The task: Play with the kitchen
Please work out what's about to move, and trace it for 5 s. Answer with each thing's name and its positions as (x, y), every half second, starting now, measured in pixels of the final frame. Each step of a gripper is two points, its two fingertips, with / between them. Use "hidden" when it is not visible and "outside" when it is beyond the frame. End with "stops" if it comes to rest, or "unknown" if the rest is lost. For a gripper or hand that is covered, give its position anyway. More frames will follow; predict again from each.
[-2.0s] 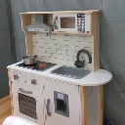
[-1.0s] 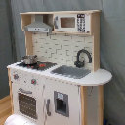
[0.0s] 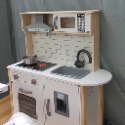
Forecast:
white robot gripper: (0, 83)/(9, 84) (5, 80)/(14, 82) (8, 79)/(16, 81) (9, 77)/(17, 79) (12, 76)/(18, 78) (14, 76)/(17, 78) (14, 76)/(17, 78) (14, 76)/(17, 78) (14, 75)/(17, 78) stops

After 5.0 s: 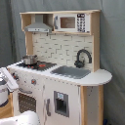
white robot gripper: (14, 75)/(17, 79) (15, 74)/(17, 79) (15, 74)/(17, 79) (13, 73)/(16, 81) (9, 74)/(14, 84) (8, 76)/(14, 87) (6, 77)/(12, 88) (5, 79)/(11, 89) (4, 81)/(10, 89) (1, 83)/(9, 89) (0, 85)/(7, 89)

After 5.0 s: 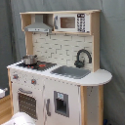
white robot gripper: (0, 85)/(7, 89) (0, 86)/(4, 91) (1, 87)/(5, 93) (2, 88)/(8, 94) (3, 88)/(10, 96) (5, 89)/(12, 98) (7, 89)/(15, 100) (8, 89)/(15, 102) (8, 89)/(14, 103) (10, 88)/(15, 102) (11, 87)/(15, 101)

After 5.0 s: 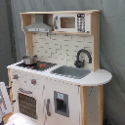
white oven door with window: (28, 106) (28, 106) (28, 106) (28, 106) (28, 106) (28, 106) (28, 106) (28, 106) (28, 106) (26, 106) (25, 107)
white robot gripper: (11, 87)/(15, 101) (14, 87)/(17, 101) (16, 87)/(19, 101) (19, 88)/(21, 101) (23, 88)/(24, 100) (25, 87)/(25, 100) (29, 86)/(29, 100) (29, 88)/(29, 98) (30, 91)/(30, 94) (28, 92)/(28, 95) (26, 93)/(26, 95)

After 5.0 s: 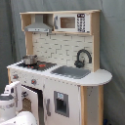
white oven door with window: (25, 107) (24, 107) (22, 107) (20, 108) (18, 108) (15, 108) (13, 108) (15, 108) (19, 108) stops
white robot gripper: (26, 93)/(26, 95) (24, 94)/(24, 96) (22, 94)/(22, 97) (19, 95)/(19, 97) (16, 95)/(16, 98) (14, 95)/(14, 99) (11, 95)/(12, 102) (10, 94)/(11, 104) (8, 90)/(10, 104) (6, 82)/(8, 96) (5, 75)/(7, 90)

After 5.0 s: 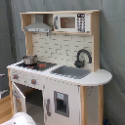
white robot gripper: (5, 75)/(7, 90) (4, 72)/(6, 87) (3, 70)/(5, 85) (4, 68)/(5, 83) (5, 65)/(6, 79) (8, 62)/(9, 77) (12, 65)/(12, 78) (15, 68)/(14, 80) (18, 71)/(17, 81) (18, 73)/(18, 84) (17, 75)/(19, 86)

